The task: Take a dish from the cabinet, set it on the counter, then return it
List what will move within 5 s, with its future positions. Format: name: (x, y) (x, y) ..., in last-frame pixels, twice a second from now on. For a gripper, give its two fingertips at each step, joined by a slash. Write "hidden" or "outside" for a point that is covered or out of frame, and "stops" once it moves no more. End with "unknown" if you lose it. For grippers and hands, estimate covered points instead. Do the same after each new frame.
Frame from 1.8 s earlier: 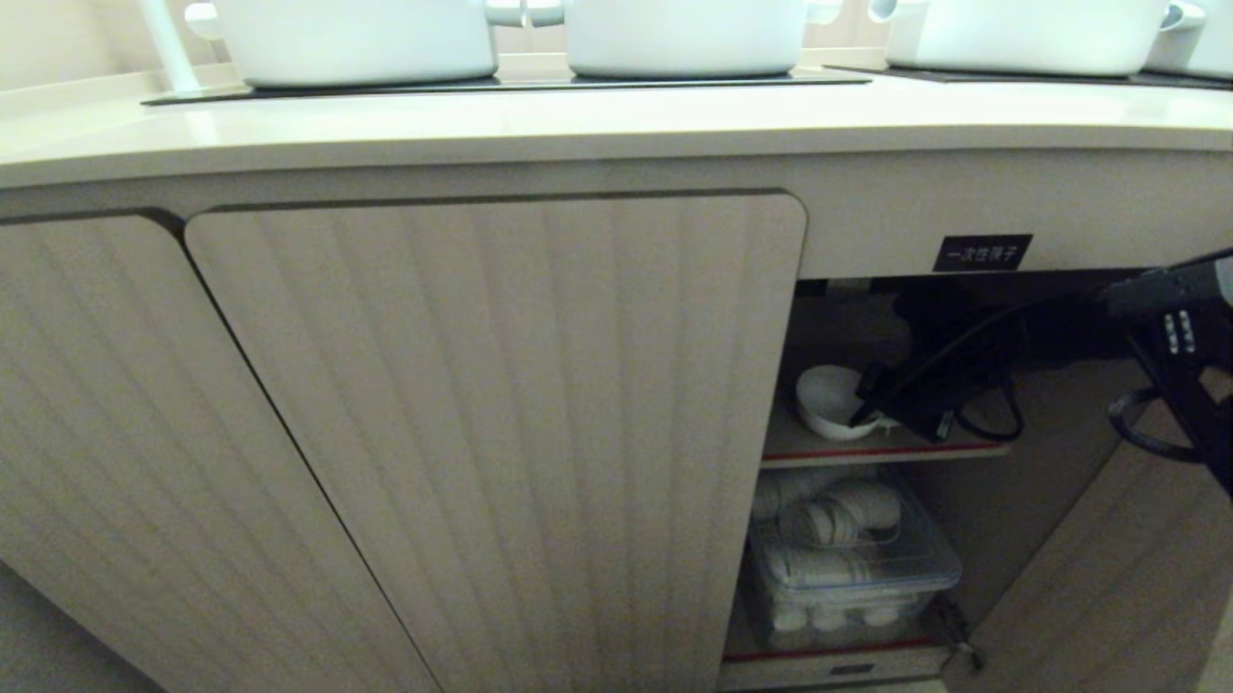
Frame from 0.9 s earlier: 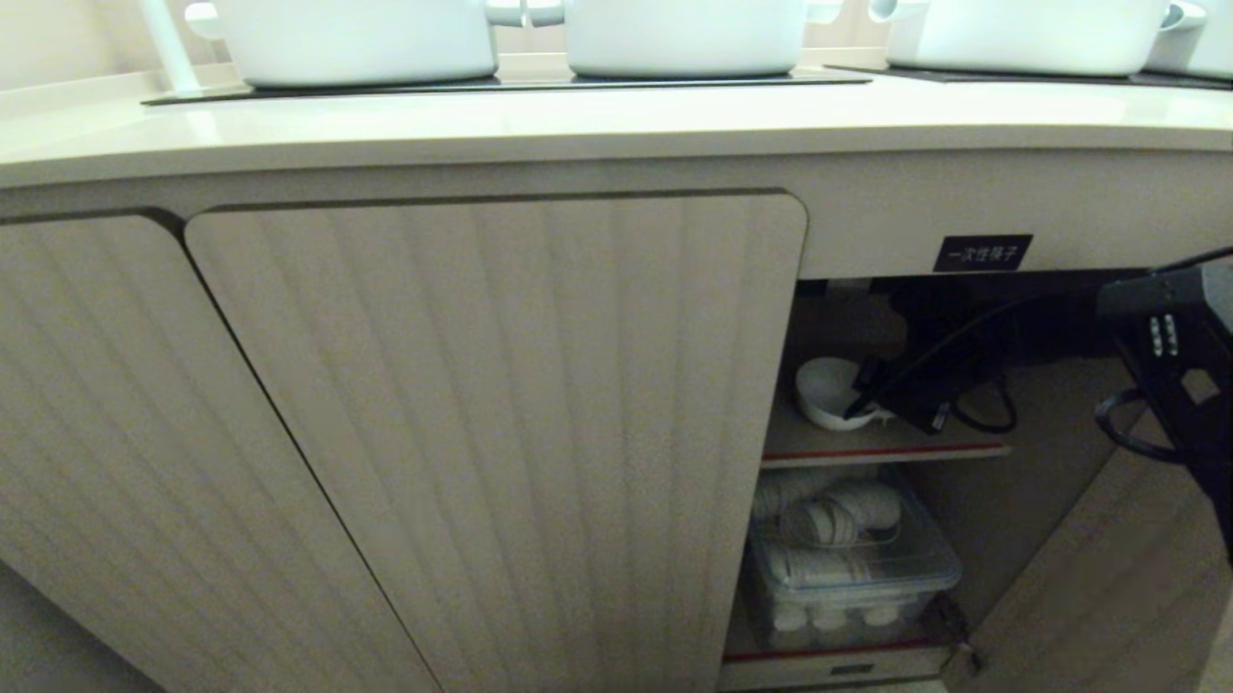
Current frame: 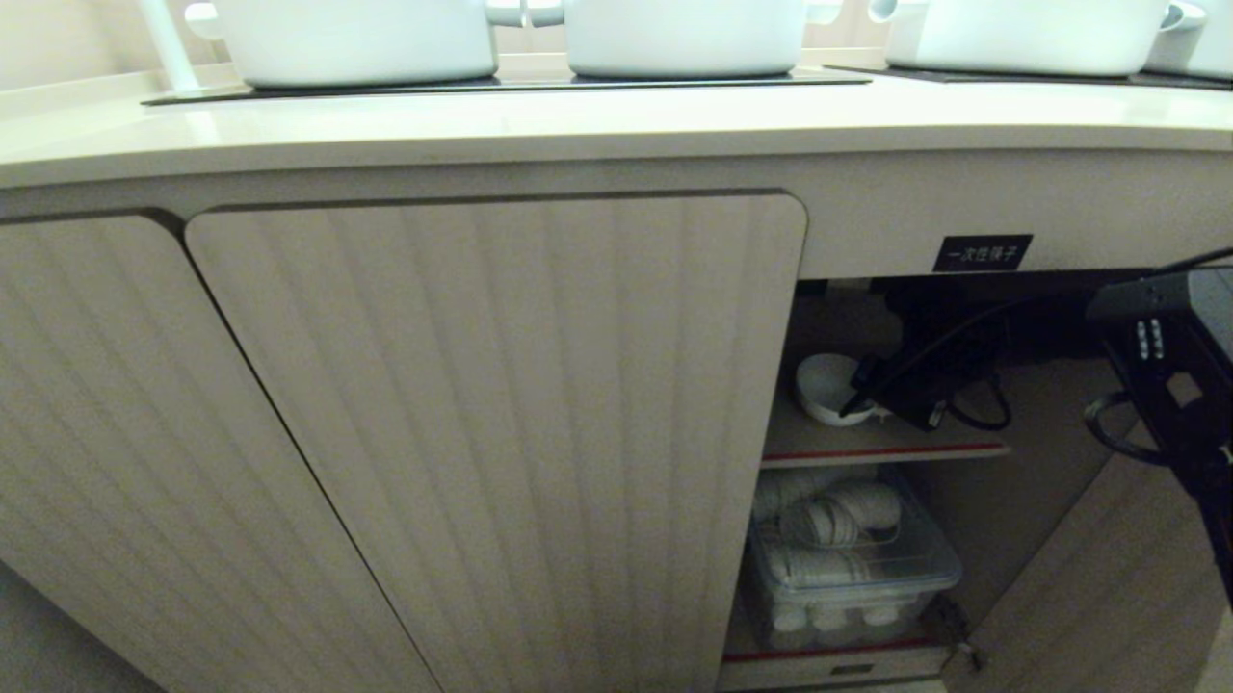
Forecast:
robot's right gripper: (866, 407)/(872, 410) (866, 407)/(872, 411) (867, 411)/(873, 414) (853, 403)/(887, 422) (846, 397)/(900, 427) (850, 394)/(914, 424) (849, 380)/(918, 407) (847, 372)/(917, 393) (848, 370)/(918, 385) (849, 358)/(920, 371) (847, 363)/(919, 367)

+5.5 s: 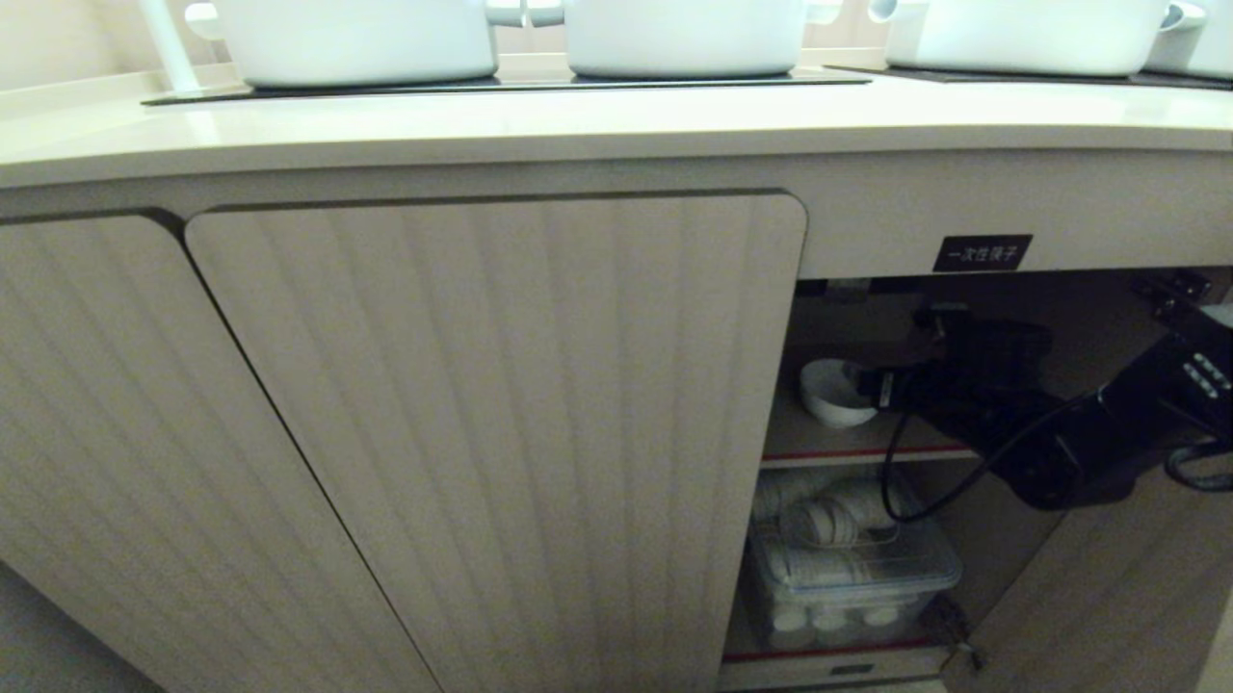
robot's right gripper: (848, 369)/(920, 369) (850, 372)/(924, 371) (850, 362)/(923, 359) (852, 355)/(925, 352) (879, 349)/(899, 348) (890, 349)/(893, 349) (896, 348)/(899, 348) (905, 352)/(908, 352) (916, 356)/(919, 356) (934, 377)/(937, 377) (954, 397)/(957, 396)

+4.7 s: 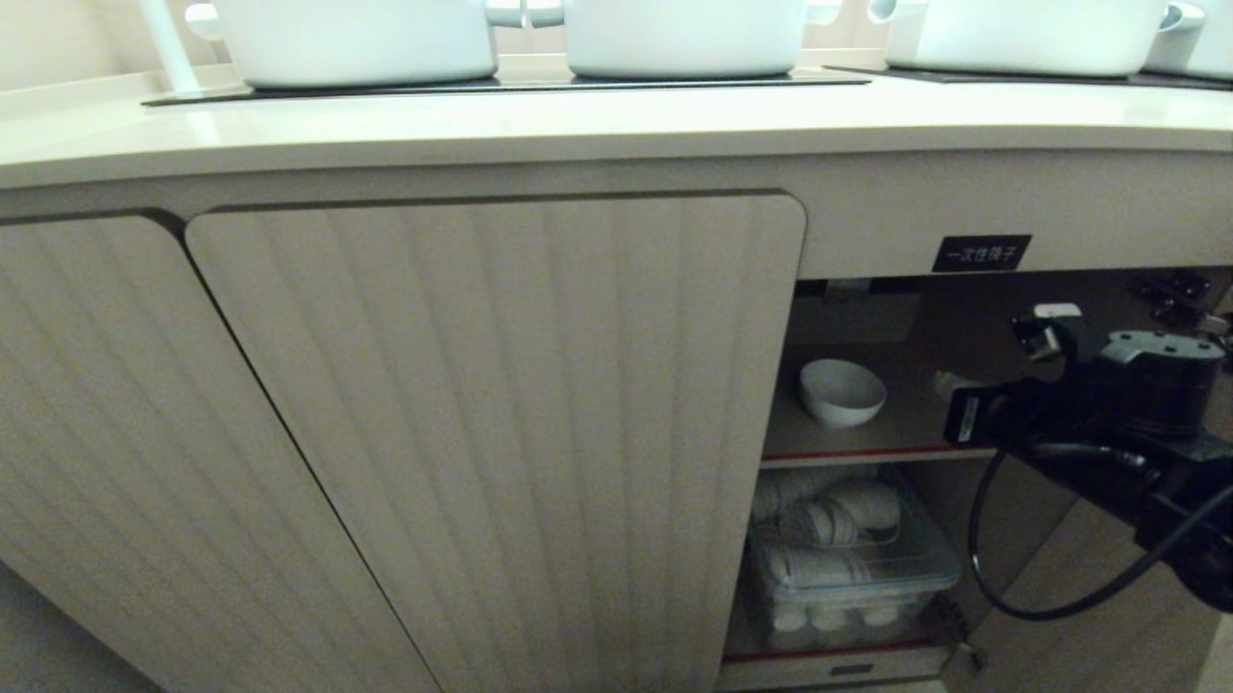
robot's right gripper: (940, 384)/(943, 384) (966, 412)/(970, 412) (1028, 452)/(1031, 452) (1112, 517)/(1116, 517) (1198, 613)/(1203, 613) outside outside outside outside stops

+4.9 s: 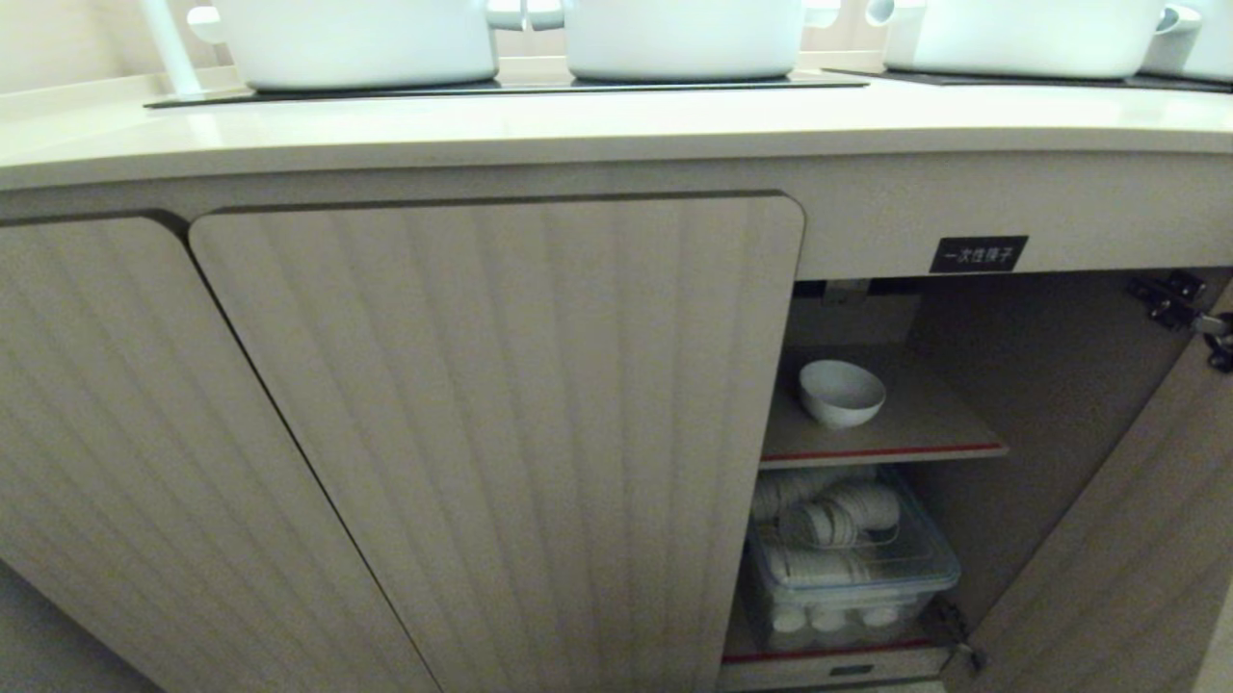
small white bowl: (842, 393) (842, 393) (842, 399) (804, 400) (801, 400) (799, 394) (784, 363) (768, 333) (766, 326) stops
beige ribbed cabinet door: (1148, 564) (1148, 564) (1152, 571) (1140, 550) (1137, 547) (1133, 538) (1117, 498) (1100, 467) (1095, 461) stops

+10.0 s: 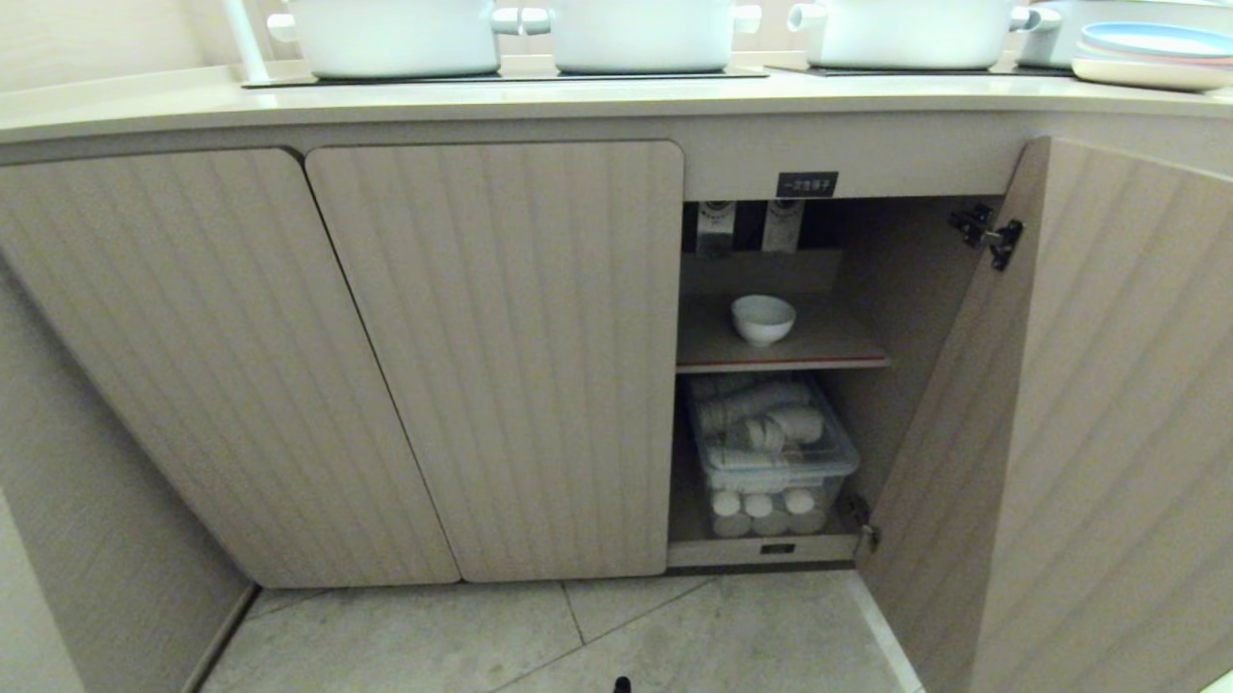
beige ribbed cabinet door: (1090, 454) (1090, 454) (1090, 454) (1090, 454) (1090, 454) (1090, 454) (1087, 454) (1082, 452) (1076, 451) (1064, 446) (1046, 437)

